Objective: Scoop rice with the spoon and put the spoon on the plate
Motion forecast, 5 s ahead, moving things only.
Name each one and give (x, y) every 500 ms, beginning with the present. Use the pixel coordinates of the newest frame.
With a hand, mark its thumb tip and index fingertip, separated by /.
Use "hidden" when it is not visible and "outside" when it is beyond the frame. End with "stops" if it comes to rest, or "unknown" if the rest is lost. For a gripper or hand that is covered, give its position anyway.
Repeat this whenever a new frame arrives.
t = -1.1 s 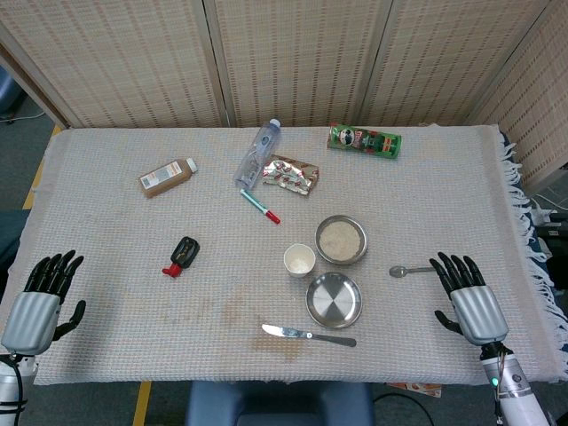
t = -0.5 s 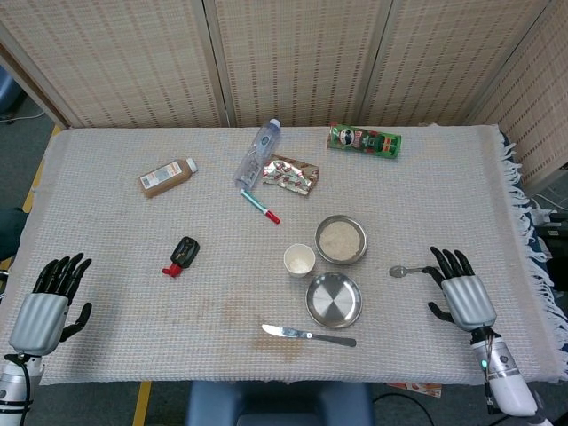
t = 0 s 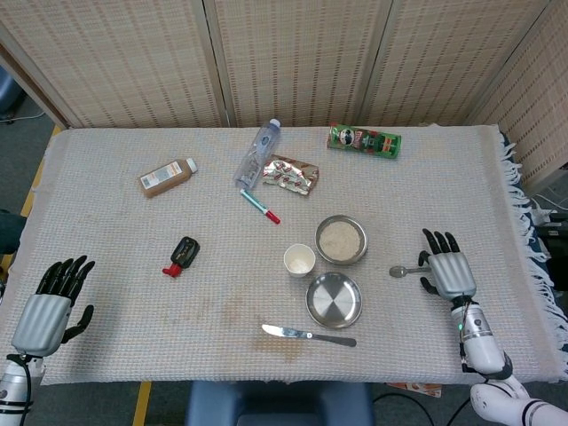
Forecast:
metal spoon: (414, 271) (414, 271) (414, 271) (414, 271) (413, 272) (417, 265) (414, 256) (394, 234) (365, 227) (355, 235) (344, 242)
left robot hand: (91, 306)/(94, 262) (91, 304)/(94, 261) (92, 304)/(96, 262) (92, 304)/(97, 262) (91, 304)/(97, 262) (92, 304)/(97, 262) (93, 305)/(99, 263) (95, 305)/(101, 263) (96, 305)/(102, 263) stops
right robot hand: (422, 279)/(421, 264) (420, 272)/(419, 264) (421, 274)/(419, 267) (419, 274)/(418, 268) (418, 274)/(416, 268) (424, 269)/(423, 262) (421, 259)/(420, 252) (402, 236)/(400, 229) (372, 228)/(369, 222) (360, 235)/(357, 228) (350, 241)/(348, 235)

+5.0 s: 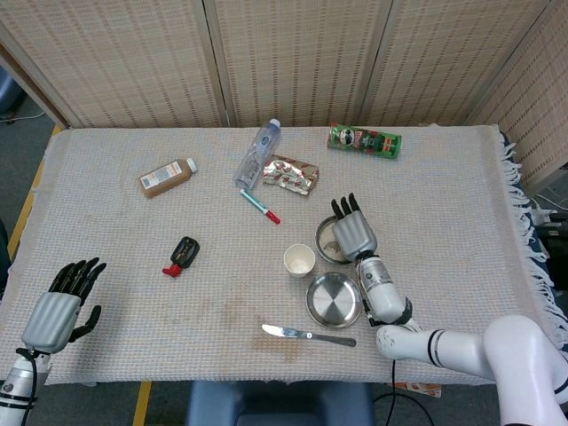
metal spoon: (343, 242) (345, 243) (350, 238) (331, 240) (314, 245) (309, 245) (305, 242) (309, 245) (320, 249) (339, 278) (337, 295)
right robot hand: (350, 241)/(347, 235) (351, 242)/(349, 236) (357, 238)/(354, 232) (339, 240)/(337, 234) (322, 243)/(318, 237) (314, 243)/(310, 238) (309, 243)/(304, 239) (312, 245)/(307, 241) (325, 249)/(321, 243) (346, 271)/(341, 260) (348, 291)/(337, 273)

